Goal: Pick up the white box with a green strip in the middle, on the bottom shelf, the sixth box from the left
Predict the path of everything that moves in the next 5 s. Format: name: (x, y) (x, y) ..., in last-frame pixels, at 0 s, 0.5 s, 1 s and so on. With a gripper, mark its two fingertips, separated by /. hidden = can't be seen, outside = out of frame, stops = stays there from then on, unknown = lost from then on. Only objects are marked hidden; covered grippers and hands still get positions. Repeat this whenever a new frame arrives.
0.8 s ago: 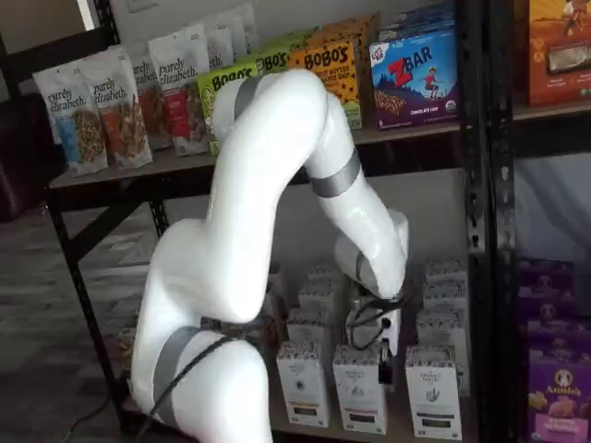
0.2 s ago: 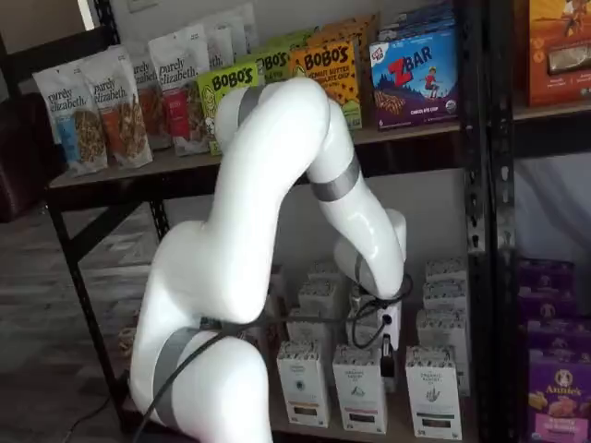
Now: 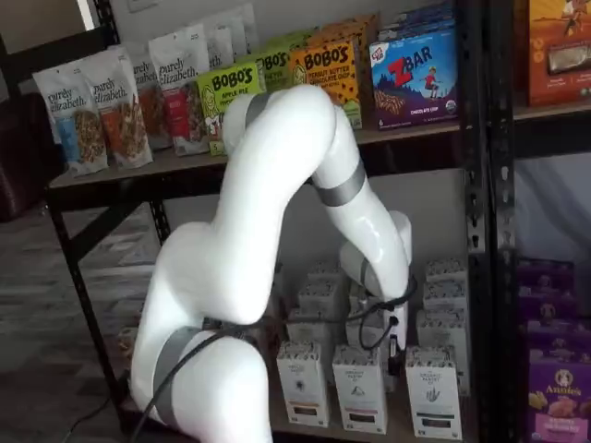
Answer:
white box with green strip: (434, 393) (434, 393) (434, 393) (434, 393) (434, 393) (434, 393) (434, 394) (433, 398) (429, 407) (417, 408) (392, 398)
gripper: (396, 371)/(398, 336) (412, 368)/(413, 335) (420, 371)/(420, 338) (425, 376)/(425, 346) (425, 379)/(425, 349) (422, 380)/(422, 355) (421, 379)/(422, 353) (422, 377)/(422, 358) (420, 381)/(420, 361) (404, 399)/(405, 378) (377, 394)/(379, 372)

